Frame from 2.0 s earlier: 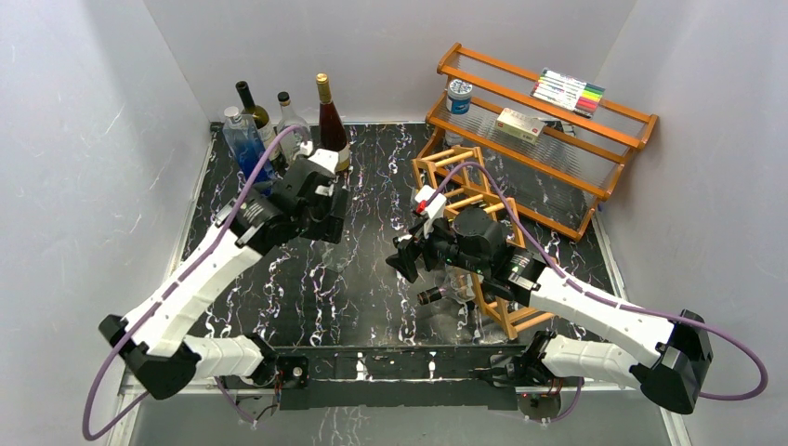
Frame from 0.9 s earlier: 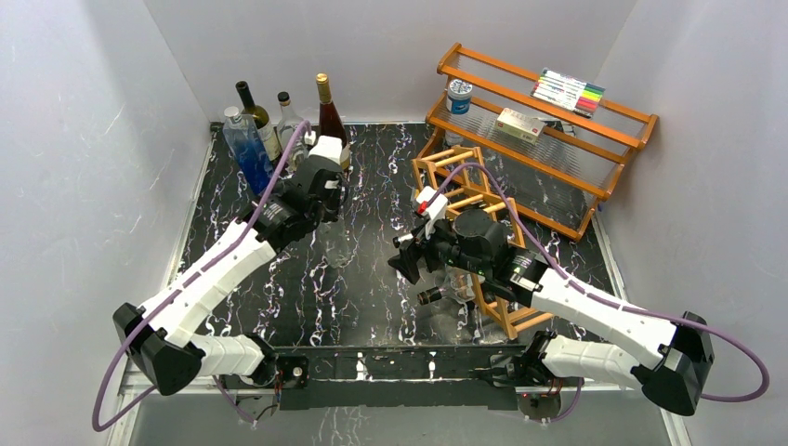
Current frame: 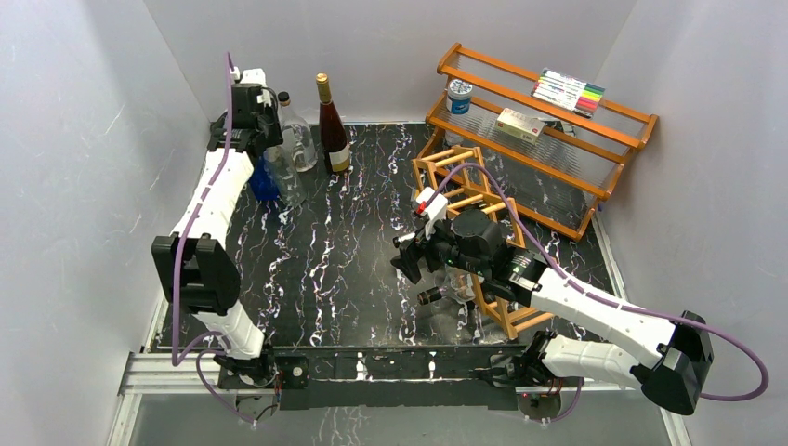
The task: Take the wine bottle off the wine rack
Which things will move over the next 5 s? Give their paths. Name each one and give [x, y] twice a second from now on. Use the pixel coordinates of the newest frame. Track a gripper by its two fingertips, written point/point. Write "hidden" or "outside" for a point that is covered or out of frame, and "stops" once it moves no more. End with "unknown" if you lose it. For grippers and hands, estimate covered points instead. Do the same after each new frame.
clear liquor bottle with black label: [469, 282] [469, 282] [469, 282] hidden hidden [463, 286] [446, 288] [427, 291] [405, 300] [388, 282] [386, 284]
robot's left gripper: [266, 134]/[275, 133] [263, 134]/[288, 133] [259, 149]/[294, 145] [309, 230]/[334, 223] [313, 246]/[336, 241] [312, 246]/[335, 241] [311, 245]/[335, 241] [311, 245]/[334, 241] [310, 245]/[334, 241] [317, 236]/[337, 235] [337, 242]/[356, 250]
robot's right gripper: [391, 259]/[415, 232] [399, 256]/[425, 228] [421, 288]/[432, 251] [432, 309]/[430, 273] [438, 299]/[434, 276] [426, 302]/[421, 289] [394, 317]/[389, 304] [365, 321]/[361, 307] [353, 277]/[357, 261] [363, 258]/[370, 245] [368, 272]/[385, 239]

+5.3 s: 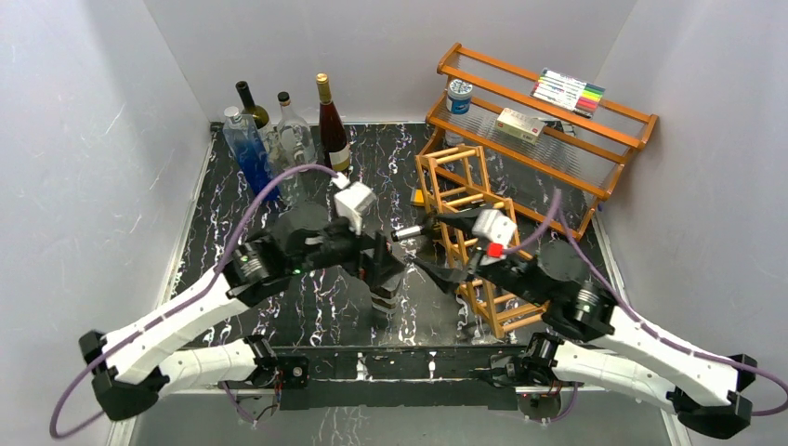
clear liquor bottle with black label: [384, 286] [384, 286] [351, 244] [339, 214] [329, 185] [321, 161] stops
robot's left gripper: [378, 243]/[404, 265] [380, 248]/[395, 258] [352, 211]/[361, 215] [313, 139]/[321, 140] [313, 131]/[321, 132] [294, 118]/[330, 123] [298, 214]/[329, 220] [292, 231]/[324, 237] stops
robot's right gripper: [412, 257]/[435, 216] [421, 256]/[447, 216] [423, 255]/[450, 216] [419, 256]/[444, 218] [410, 261]/[434, 223] [407, 254]/[433, 220] [400, 258]/[423, 224] [413, 256]/[416, 221] [417, 240]/[412, 212] [415, 237]/[411, 220] [400, 243]/[397, 231]

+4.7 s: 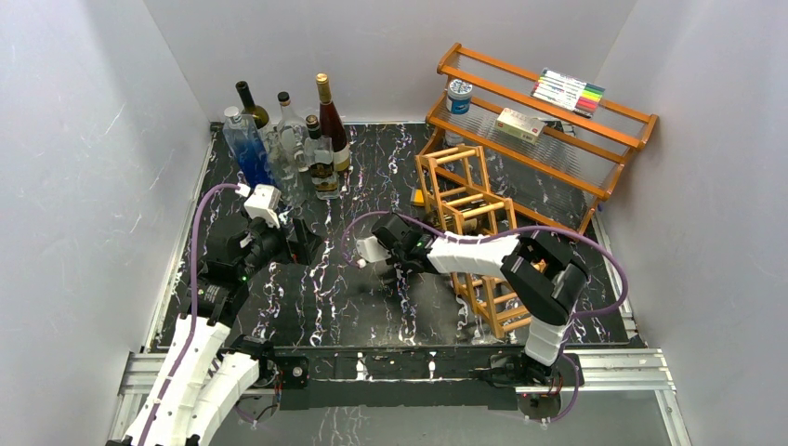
dark wine bottle with brown label: [447, 223] [437, 230] [416, 240] [391, 251] [362, 260] [368, 267] [367, 267] [368, 265] [368, 265] [368, 264] [345, 245]
robot's left gripper: [291, 229]/[323, 236] [292, 229]/[323, 236] [289, 228]/[322, 235] [279, 228]/[314, 232] [272, 227]/[307, 231] [292, 216]/[323, 220] [318, 205]/[342, 214] [322, 203]/[343, 209] [323, 205]/[345, 212] [363, 224]/[395, 242] [367, 231]/[382, 239]
robot's right gripper: [415, 237]/[411, 220] [400, 243]/[396, 231] [373, 264]/[369, 252] [343, 277]/[340, 264] [320, 282]/[319, 268] [344, 251]/[351, 237] [351, 238]/[360, 227] [350, 247]/[370, 224] [370, 243]/[397, 210] [413, 234]/[444, 200] [427, 232]/[460, 200]

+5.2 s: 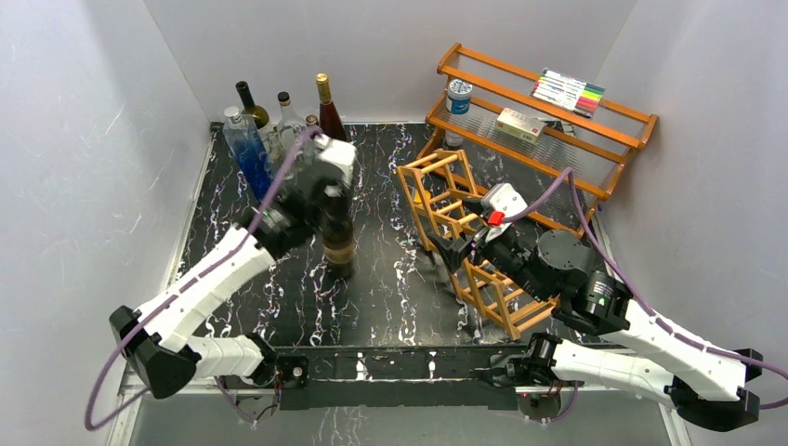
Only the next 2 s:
dark wine bottle with brown label: [337, 238] [261, 193] [269, 195] [276, 196] [278, 196]
robot's left gripper: [337, 203]/[346, 206] [239, 155]/[247, 153] [250, 157]/[258, 155] [252, 155]/[275, 152] [245, 135]/[281, 133]
robot's right gripper: [429, 232]/[463, 200] [426, 233]/[460, 203] [418, 223]/[455, 201] [428, 200]/[466, 184] [484, 166]/[524, 162]

